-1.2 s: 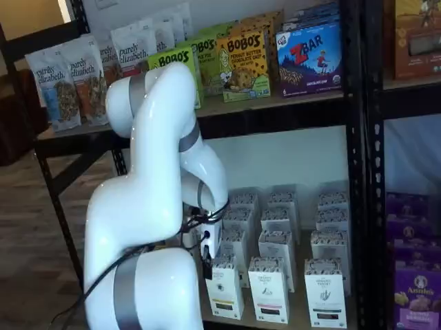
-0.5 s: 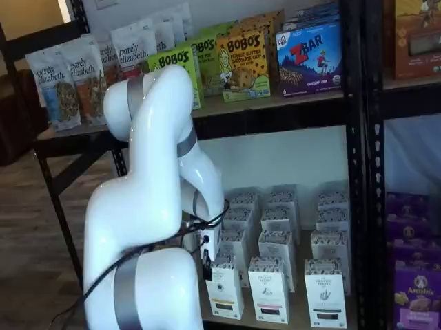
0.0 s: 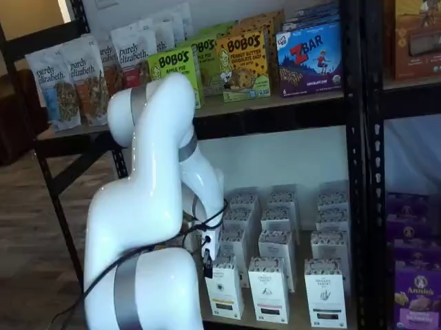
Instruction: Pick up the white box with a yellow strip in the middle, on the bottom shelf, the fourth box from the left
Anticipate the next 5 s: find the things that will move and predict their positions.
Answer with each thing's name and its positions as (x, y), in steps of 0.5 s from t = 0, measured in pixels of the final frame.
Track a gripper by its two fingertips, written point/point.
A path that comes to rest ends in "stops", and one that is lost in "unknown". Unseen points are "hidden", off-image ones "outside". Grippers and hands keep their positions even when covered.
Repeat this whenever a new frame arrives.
gripper: (209, 270)/(215, 248) (212, 267)/(218, 246) (216, 267)/(222, 245) (219, 269)/(225, 248) (221, 271)/(226, 251) (222, 273)/(228, 252) stops

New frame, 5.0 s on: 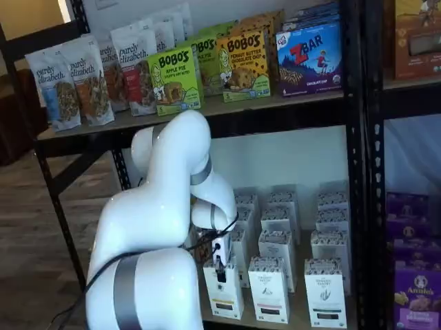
white box with yellow strip: (224, 287) (223, 287) (223, 287) (222, 287) (222, 287) (221, 287) (219, 290) (216, 294) (212, 298) (205, 301) (197, 300)
gripper: (222, 272)/(227, 254) (222, 273)/(227, 255) (223, 271)/(226, 257) (222, 272)/(225, 258) (220, 273)/(224, 259) (219, 273)/(223, 260) (217, 275)/(221, 261) (214, 280)/(218, 266) (209, 283)/(213, 269) (200, 288)/(205, 273) (191, 282)/(197, 267)

